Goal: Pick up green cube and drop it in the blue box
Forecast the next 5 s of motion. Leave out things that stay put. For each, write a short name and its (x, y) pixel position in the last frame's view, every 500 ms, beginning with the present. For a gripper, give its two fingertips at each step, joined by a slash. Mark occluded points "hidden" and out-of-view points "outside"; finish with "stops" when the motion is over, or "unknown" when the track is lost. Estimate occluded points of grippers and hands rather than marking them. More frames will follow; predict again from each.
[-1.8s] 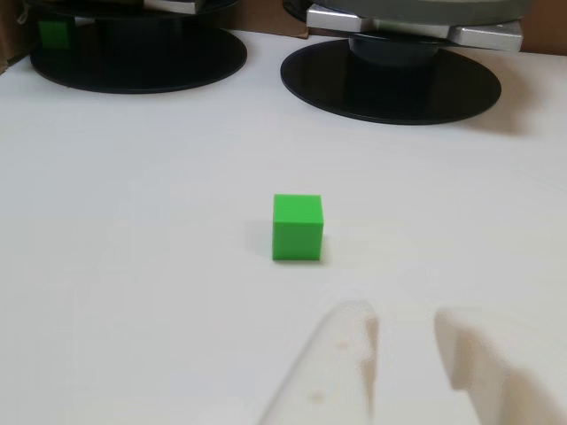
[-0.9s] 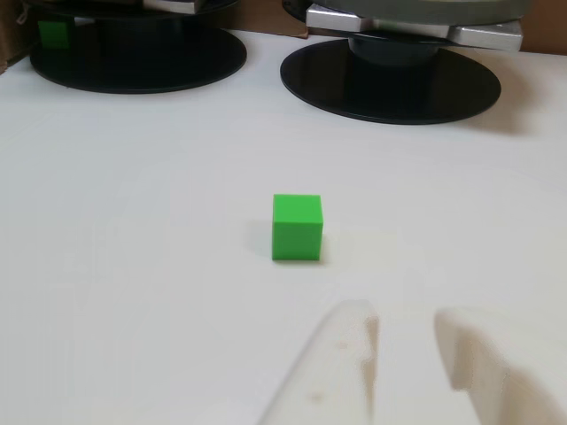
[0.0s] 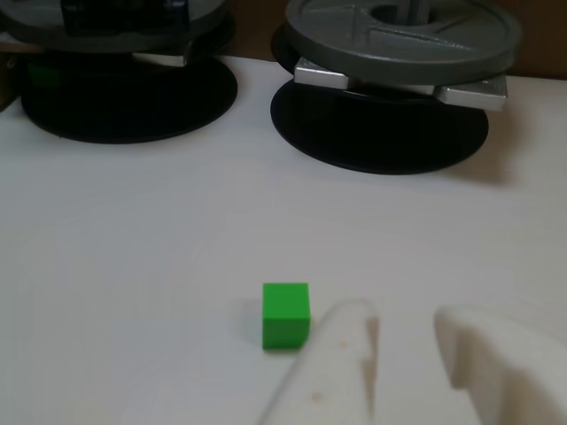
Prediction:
green cube: (286, 316) (280, 358) hidden hidden (381, 268) (394, 264) (402, 270) (408, 288) (356, 286) (313, 284) (319, 282)
white robot gripper: (367, 306)/(440, 314) (367, 306)/(440, 314) (367, 306)/(440, 314) (367, 306)/(440, 314) (367, 306)/(440, 314) (367, 306)/(440, 314) (367, 306)/(440, 314) (367, 306)/(440, 314) (367, 306)/(440, 314) (367, 306)/(500, 308) (367, 306)/(550, 304)

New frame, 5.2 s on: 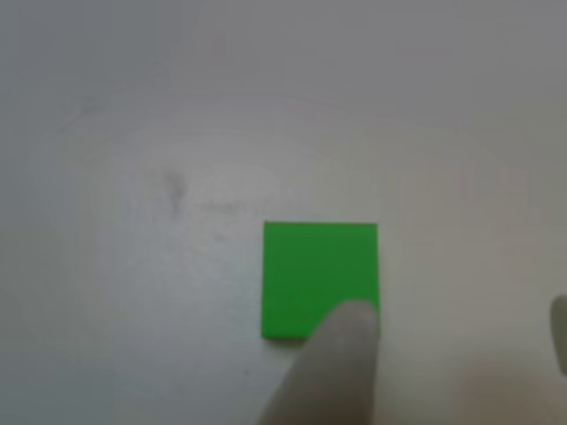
green cube: (321, 280) (428, 257) (482, 244) (494, 269) (503, 314) (514, 340) (516, 342) (480, 345) stops

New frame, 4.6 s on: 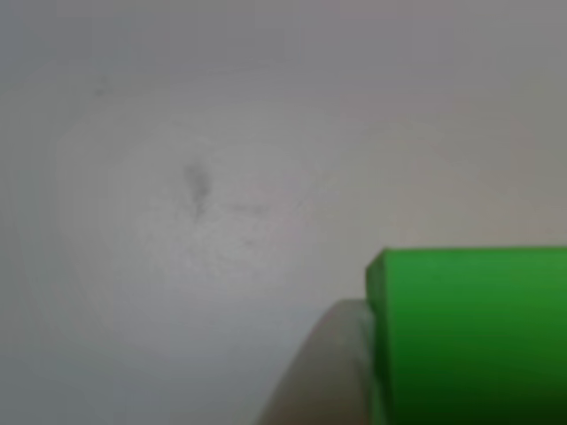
green cube: (480, 345) (480, 345) (480, 345) (480, 345) (480, 345) (480, 345) (480, 345) (480, 345) (452, 323) (341, 235) (338, 249)
white robot gripper: (367, 306)/(565, 305) (367, 306)/(565, 305) (367, 306)/(565, 305) (367, 306)/(565, 305) (367, 306)/(565, 305) (367, 306)/(565, 305) (367, 306)/(565, 305) (367, 306)/(565, 305) (367, 306)/(564, 305) (367, 306)/(556, 305) (367, 306)/(565, 305)

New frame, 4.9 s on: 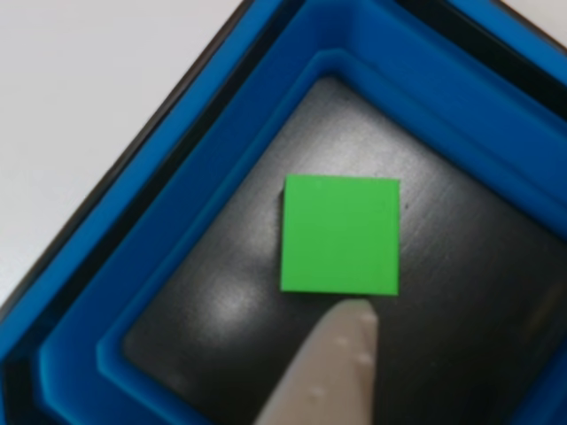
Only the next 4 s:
green cube: (341, 235) (326, 307) (311, 380) (309, 349) (315, 230) (322, 162) (396, 58) (535, 162) hidden
white robot gripper: (367, 306)/(565, 305) (367, 306)/(565, 305) (367, 306)/(565, 305) (367, 306)/(556, 306) (367, 306)/(503, 309) (367, 306)/(432, 316) (367, 306)/(429, 316) stops

